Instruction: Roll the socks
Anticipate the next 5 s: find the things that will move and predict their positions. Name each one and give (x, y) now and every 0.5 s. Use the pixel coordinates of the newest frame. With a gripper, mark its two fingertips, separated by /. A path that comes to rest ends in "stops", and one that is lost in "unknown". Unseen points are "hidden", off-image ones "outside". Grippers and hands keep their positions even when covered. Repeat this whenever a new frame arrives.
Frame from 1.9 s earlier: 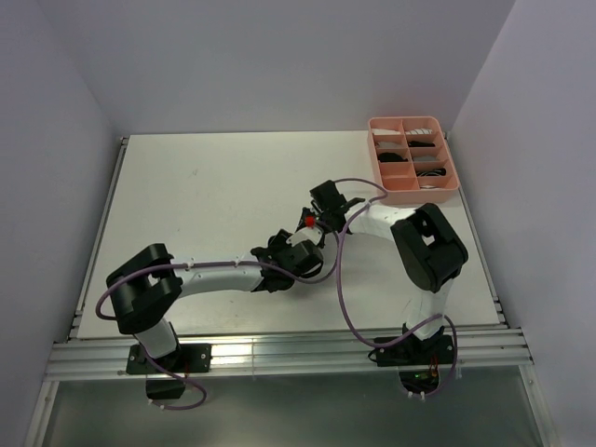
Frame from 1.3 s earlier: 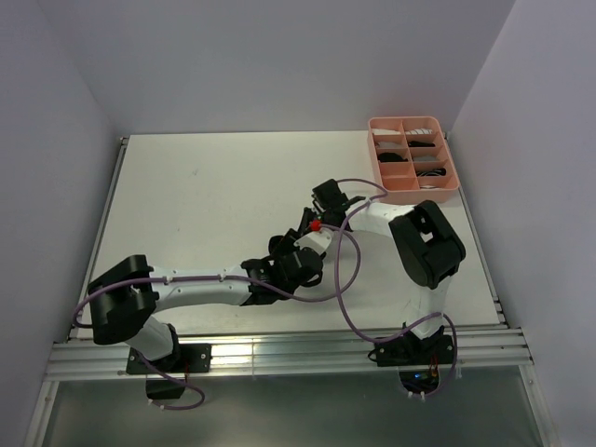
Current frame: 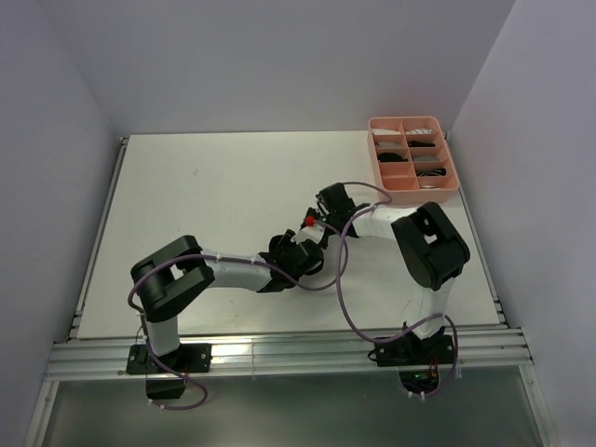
black, red and orange socks: (286, 242) (283, 247) (276, 251) (270, 256) (269, 261) (269, 261) (289, 249) (336, 210) (386, 177) (397, 178) (394, 179)
robot's left gripper: (283, 248)/(294, 254) (282, 249)/(293, 251) (272, 254)/(280, 251) (270, 259)/(276, 255) (270, 260)/(275, 256) (271, 262)/(276, 258) (265, 253)/(276, 247) (232, 225)/(254, 217) (202, 224)/(228, 215) (197, 229)/(223, 220) (197, 229)/(223, 221)
robot's right gripper: (291, 248)/(293, 249) (298, 226)/(308, 234) (294, 232)/(309, 244) (273, 241)/(288, 254) (262, 244)/(275, 255) (270, 253)/(271, 253) (285, 244)/(288, 245) (337, 196)/(341, 198) (416, 156)/(419, 159) (410, 166)/(413, 170) (403, 174)/(405, 178)

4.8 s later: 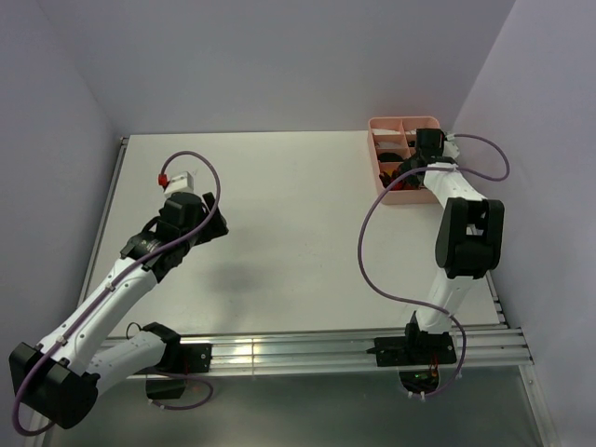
robot's left gripper: (197, 229)/(224, 221) (196, 229)/(223, 221) (198, 229)/(225, 221) (199, 229)/(226, 221) (200, 226)/(226, 218) (200, 222)/(227, 215) (202, 223)/(229, 216) (199, 224)/(227, 216) (182, 192)/(212, 184) (129, 157)/(166, 144) (103, 157)/(144, 140)
robot's right gripper: (403, 174)/(406, 177) (405, 176)/(407, 180) (412, 185)/(413, 189) (409, 184)/(411, 188) (408, 176)/(415, 189) (410, 174)/(418, 188) (414, 174)/(415, 178) (410, 186)/(411, 189) (428, 133)/(443, 154) (508, 138)/(542, 166) (509, 193)/(547, 219)

